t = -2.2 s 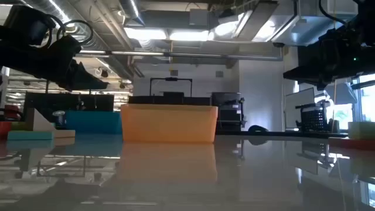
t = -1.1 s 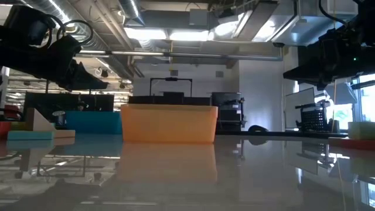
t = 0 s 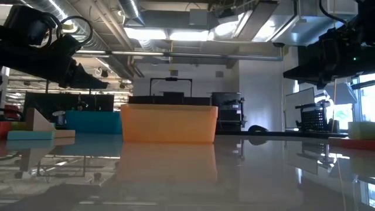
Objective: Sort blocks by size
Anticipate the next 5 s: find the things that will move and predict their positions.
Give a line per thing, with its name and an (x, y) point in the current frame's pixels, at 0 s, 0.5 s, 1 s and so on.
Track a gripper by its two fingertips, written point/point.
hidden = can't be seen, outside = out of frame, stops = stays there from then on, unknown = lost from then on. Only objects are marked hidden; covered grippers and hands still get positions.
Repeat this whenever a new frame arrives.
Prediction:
yellow-green block: (362, 130) (362, 130) (362, 130) (362, 130) (362, 130) (362, 130) (362, 130) (361, 127) (271, 68) (221, 70) (209, 91)
robot's left gripper: (106, 87)/(106, 87) (112, 48)/(112, 48) (110, 36)/(110, 36) (110, 36)/(110, 36) (110, 36)/(110, 36) (111, 36)/(111, 36) (109, 29)/(109, 29) (109, 28)/(109, 28) (111, 27)/(111, 26) (130, 54)/(130, 54) (134, 73)/(134, 73)
robot's right gripper: (283, 76)/(283, 76) (283, 45)/(283, 45) (284, 36)/(284, 36) (314, 64)/(314, 65) (367, 91)/(364, 92) outside/(364, 115) outside/(358, 127) (372, 124)/(359, 123) (271, 67)/(266, 67) (220, 69)/(222, 69) (206, 92)/(209, 93)

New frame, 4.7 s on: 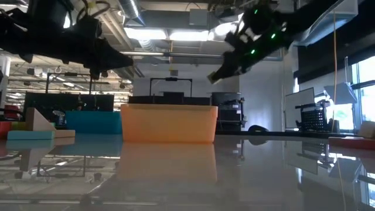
yellow-green block: (214, 78) (205, 100) (200, 106) hidden hidden hidden hidden hidden hidden hidden hidden
flat red block: (353, 144) (353, 144) (353, 144) (353, 144) (353, 144) (353, 144) (353, 144) (353, 144) (353, 144) (349, 143) (346, 143)
robot's left gripper: (133, 63)/(133, 63) (137, 75)/(137, 75) (138, 88)/(138, 88) stops
robot's right gripper: (212, 79)/(215, 79) (201, 99)/(205, 100) (199, 106)/(203, 106) (201, 101)/(206, 101) (262, 48)/(258, 54) (334, 59)/(327, 65) outside/(369, 100) outside/(367, 113) outside/(368, 125) (372, 133)/(367, 131) (374, 127)/(370, 126)

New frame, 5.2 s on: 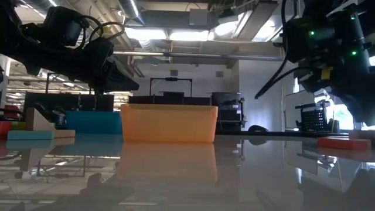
small natural wood block: (362, 135) (361, 135) (349, 132) (291, 115) (233, 97) hidden hidden hidden hidden hidden hidden
robot's right gripper: (374, 123)/(363, 119) (373, 133)/(360, 128) outside/(367, 141) (324, 115)/(320, 114) (224, 88)/(225, 88) (201, 106)/(204, 105) (202, 106)/(206, 106) (273, 76)/(272, 80) (345, 86)/(343, 86) outside/(373, 115) outside

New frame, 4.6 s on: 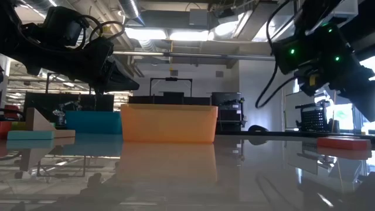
small orange block: hidden hidden hidden hidden (272, 113) (204, 97) (194, 97) (193, 104) hidden hidden hidden
robot's right gripper: outside/(374, 116) outside outside outside (277, 111)/(274, 110) (199, 90)/(201, 89) (192, 100)/(194, 99) (191, 103)/(194, 102) (212, 75)/(214, 77) (283, 45)/(278, 54) (315, 56)/(315, 60)

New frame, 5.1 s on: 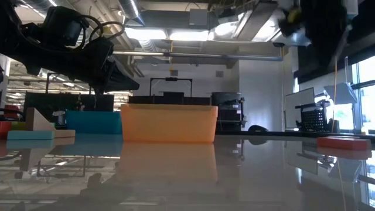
flat red block: (344, 143) (344, 143) (341, 143) (337, 143) stops
flat natural wood block: (59, 134) (59, 134) (59, 134) (59, 134) (59, 134) (59, 134) (59, 134) (59, 134) (59, 134) (63, 129) (104, 99)
wooden triangle block: (38, 121) (38, 121) (38, 121) (38, 121) (38, 121) (38, 121) (38, 121) (38, 121) (38, 121) (37, 121) (47, 125)
robot's left gripper: (138, 88)/(139, 88) (138, 88)/(138, 88) (138, 88)/(138, 88) (139, 87)/(139, 87) (153, 56)/(153, 55) (120, 67)/(122, 63) (84, 108)/(91, 108) (64, 125)/(70, 129) (55, 136)/(61, 140) (61, 131)/(63, 133) (102, 98)/(105, 98)
robot's right gripper: (327, 73)/(329, 73) (350, 123)/(354, 118) (340, 137)/(346, 131) (309, 131)/(312, 127) (273, 108)/(267, 110) (258, 107)/(254, 109) (253, 104)/(250, 106) stops

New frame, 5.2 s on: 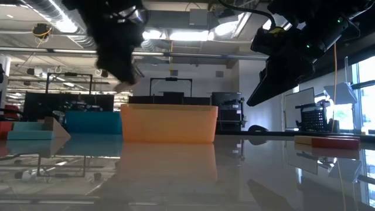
flat natural wood block: (127, 84) (157, 93) hidden hidden hidden hidden hidden hidden hidden hidden hidden
flat light blue block: (30, 135) (30, 135) (30, 135) (30, 135) (30, 135) (30, 135) (30, 135) (30, 135) (46, 124) (124, 80) (155, 76)
robot's left gripper: (132, 86)/(135, 83) (159, 93)/(162, 91) (159, 100)/(164, 97) (107, 79)/(111, 76) (56, 100)/(62, 103) (42, 108)/(40, 106) (37, 123)/(30, 123) (28, 139)/(22, 142) (39, 130)/(35, 130) (130, 82)/(129, 78) (157, 82)/(159, 79)

